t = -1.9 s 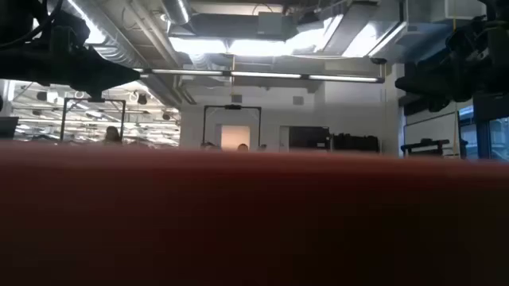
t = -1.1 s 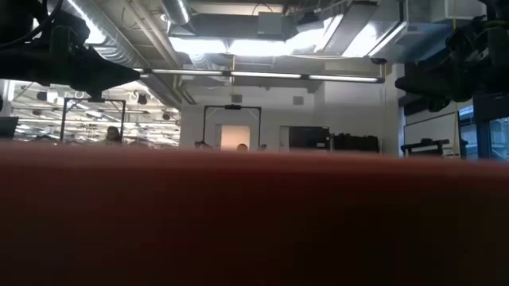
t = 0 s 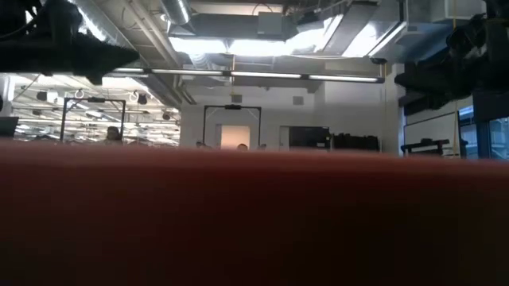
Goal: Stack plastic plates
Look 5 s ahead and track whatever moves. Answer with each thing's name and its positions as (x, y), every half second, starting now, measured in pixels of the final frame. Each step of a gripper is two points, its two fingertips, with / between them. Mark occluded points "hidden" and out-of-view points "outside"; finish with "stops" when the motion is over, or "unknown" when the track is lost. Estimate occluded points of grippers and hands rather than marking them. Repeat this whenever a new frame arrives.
robot's left gripper: (139, 53)/(138, 53) (137, 27)/(137, 27) (174, 32)/(174, 31) (229, 49)/(229, 49) (299, 92)/(301, 89) (371, 151)/(375, 157) (391, 169)/(395, 179) (385, 175)/(386, 183) (385, 179)/(385, 180) (407, 147)/(407, 148) (494, 95)/(494, 95)
robot's right gripper: (398, 76)/(397, 77) (398, 50)/(397, 51) (384, 51)/(384, 52) (368, 59)/(367, 60) (365, 42)/(364, 43) (369, 14)/(369, 16) (368, 19)/(367, 20) (368, 19)/(368, 20) (368, 19)/(367, 20) (372, 11)/(371, 12) outside

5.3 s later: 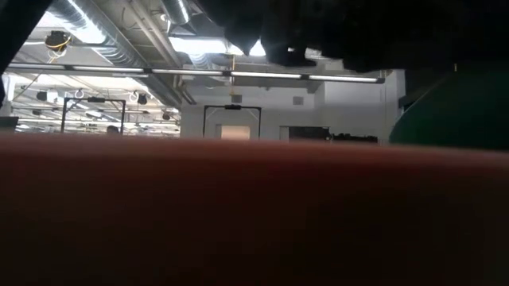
opaque salmon-red plate: (254, 214) (254, 214) (254, 214) (254, 214) (254, 214) (254, 214) (254, 214) (254, 192) (254, 155) (354, 118) (454, 65)
opaque dark green plate: (473, 118) (489, 135) hidden hidden hidden hidden hidden hidden hidden hidden hidden
robot's left gripper: outside outside outside (397, 105)/(395, 110) (243, 133)/(230, 129) (194, 170)/(190, 167) (208, 173)/(206, 170) (218, 184)/(214, 183) (248, 164)/(248, 164) (340, 83)/(340, 82) (386, 68)/(387, 67)

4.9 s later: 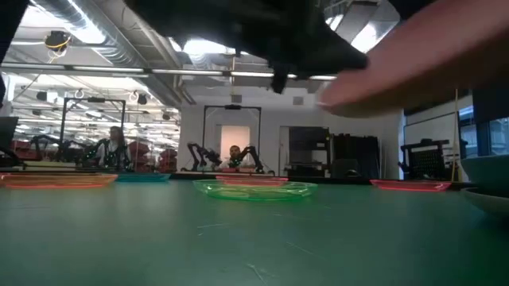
opaque salmon-red plate: (441, 57) (505, 95) (504, 129) hidden hidden hidden hidden hidden hidden hidden hidden
translucent green plastic plate: (254, 190) (254, 190) (254, 190) (254, 190) (254, 190) (254, 190) (254, 190) (254, 190) (254, 190) (256, 190) (285, 170)
robot's left gripper: (368, 64)/(368, 64) (499, 66)/(501, 65) outside (506, 63)/outside (333, 36)/(336, 27) (255, 46)/(252, 40) (254, 110)/(248, 110) (248, 163)/(242, 167) (245, 192)/(239, 197) (245, 196)/(242, 199) (264, 178)/(264, 178)
robot's right gripper: outside outside outside outside outside (370, 1)/(369, 3) (355, 16)/(354, 17) (329, 26)/(328, 28) (328, 28)/(327, 29) (328, 27)/(327, 29) outside/(339, 1)

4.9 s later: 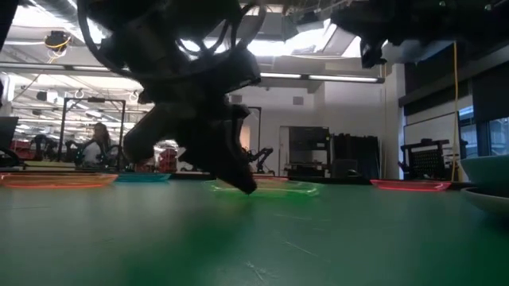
translucent green plastic plate: (263, 188) (372, 95) (428, 35) (471, 40) hidden hidden hidden hidden hidden hidden hidden
robot's left gripper: (252, 190)/(252, 190) (347, 59)/(347, 59) outside outside outside outside outside (459, 49)/(464, 38) (285, 58)/(283, 53) (196, 89)/(189, 83) (204, 76)/(198, 70)
robot's right gripper: (333, 13)/(333, 15) outside outside outside outside outside outside outside outside (347, 61)/(346, 62) (346, 120)/(347, 120)

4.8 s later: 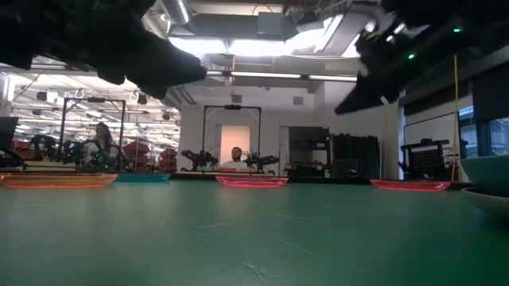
translucent pink plastic plate: (410, 185) (410, 185) (411, 185) (411, 185) (411, 184) (401, 167) (400, 143) (454, 98) (503, 84) (507, 103) hidden
robot's left gripper: (204, 74)/(198, 67) (203, 79)/(197, 72) (204, 81)/(199, 75) stops
robot's right gripper: (336, 112)/(337, 113) (349, 121)/(349, 121) (384, 168)/(392, 163) (393, 190)/(400, 180) (399, 187)/(401, 185) (396, 182)/(396, 182) (393, 126)/(393, 126) (501, 35)/(501, 35) outside outside (415, 7)/(403, 27)

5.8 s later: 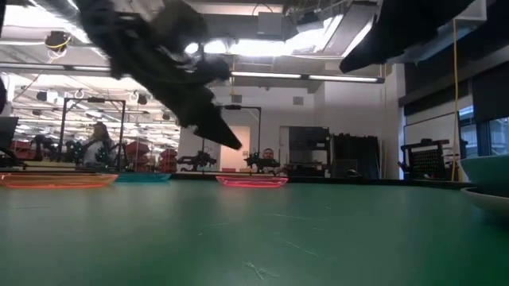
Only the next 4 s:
translucent pink plastic plate: (252, 181) (252, 181) (254, 182) (267, 163) (294, 114) (302, 110) (302, 98) (471, 116) hidden
robot's left gripper: (237, 146)/(239, 149) (249, 183)/(252, 188) (252, 190)/(253, 191) (269, 151)/(269, 151) (272, 92)/(272, 92) (275, 88)/(275, 88) (270, 75)/(265, 74) (212, 31)/(203, 26) (219, 33)/(212, 30)
robot's right gripper: (343, 65)/(343, 68) (340, 75)/(341, 77) (341, 76)/(341, 78) (343, 78)/(341, 78) (337, 84)/(328, 84) (334, 97)/(331, 97) (328, 76)/(328, 76) outside outside

